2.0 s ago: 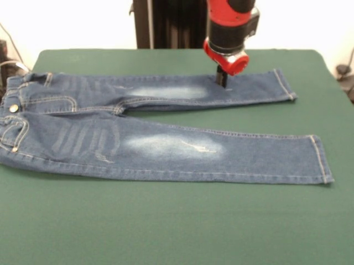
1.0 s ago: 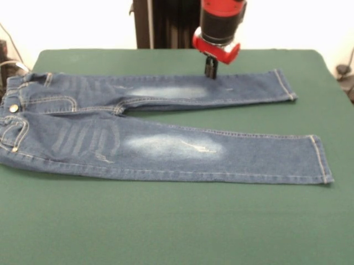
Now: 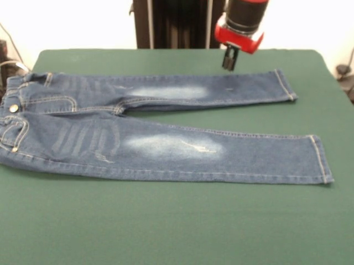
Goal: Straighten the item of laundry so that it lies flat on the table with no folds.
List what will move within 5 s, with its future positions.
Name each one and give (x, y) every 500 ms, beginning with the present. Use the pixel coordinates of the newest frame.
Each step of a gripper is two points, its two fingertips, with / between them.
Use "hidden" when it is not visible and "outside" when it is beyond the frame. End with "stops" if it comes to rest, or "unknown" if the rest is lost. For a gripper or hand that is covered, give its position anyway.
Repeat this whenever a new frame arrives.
gripper: (225, 70)/(225, 70) (224, 66)/(224, 66) (226, 64)/(226, 64) (231, 74)/(231, 74) (234, 87)/(234, 87) (229, 97)/(229, 97) stops

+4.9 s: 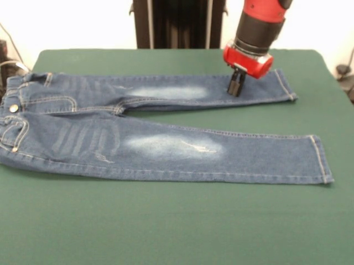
blue jeans: (154, 129) (154, 129) (154, 129) (155, 129) (162, 127) (164, 126) stops
gripper: (230, 96)/(230, 96) (231, 95)/(231, 95) (232, 94)/(232, 94) (239, 91)/(239, 91) (254, 87)/(254, 87) (259, 86)/(259, 86) (256, 84)/(256, 84) (236, 75)/(236, 75) (226, 67)/(226, 67) (234, 64)/(234, 64) (240, 73)/(240, 73)

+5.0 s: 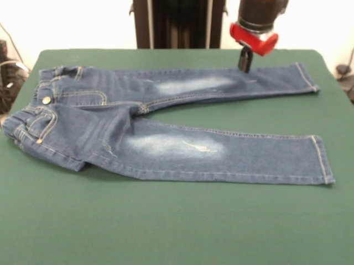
gripper: (240, 72)/(240, 72) (244, 81)/(244, 81) (248, 87)/(248, 87) (242, 102)/(242, 102) (231, 123)/(231, 123) (235, 134)/(235, 134) (234, 138)/(234, 138) (234, 138)/(234, 138) (235, 137)/(235, 137) (244, 135)/(244, 135) (251, 129)/(251, 129)

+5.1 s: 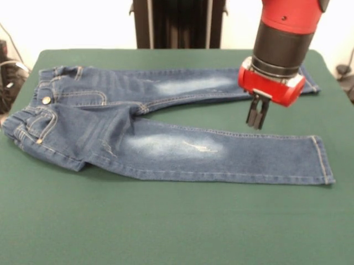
blue jeans: (165, 126) (165, 126) (165, 126) (165, 126) (165, 126) (165, 126) (165, 126) (165, 126) (166, 125) (169, 124) (171, 122)
gripper: (251, 129)/(251, 129) (250, 132)/(250, 132) (250, 136)/(250, 136) (257, 141)/(257, 141) (264, 150)/(264, 150) (263, 157)/(263, 157) (252, 163)/(252, 163) (252, 164)/(252, 164) (255, 162)/(255, 162) (273, 156)/(273, 156) (290, 144)/(290, 144)

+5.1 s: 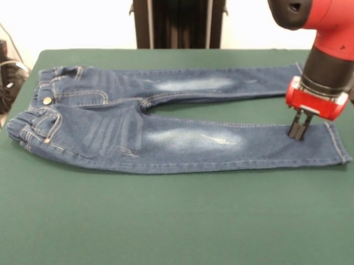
gripper: (291, 140)/(291, 140) (293, 139)/(293, 139) (294, 138)/(294, 138) (289, 135)/(289, 135) (299, 129)/(299, 129) (310, 127)/(310, 127) (306, 126)/(306, 126) (263, 121)/(263, 121) (233, 109)/(233, 109) (214, 106)/(214, 106) (166, 113)/(166, 113)

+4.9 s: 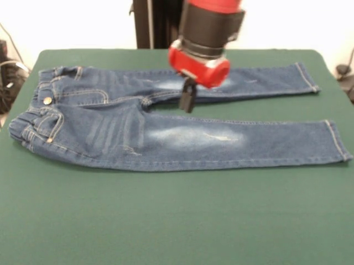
gripper: (183, 111)/(183, 111) (143, 117)/(143, 117) (153, 118)/(153, 118) (161, 117)/(161, 117) (138, 119)/(138, 119) (116, 117)/(116, 117) (122, 123)/(122, 123) (121, 131)/(121, 131) (121, 131)/(121, 131) (120, 133)/(120, 133) (118, 139)/(118, 139)

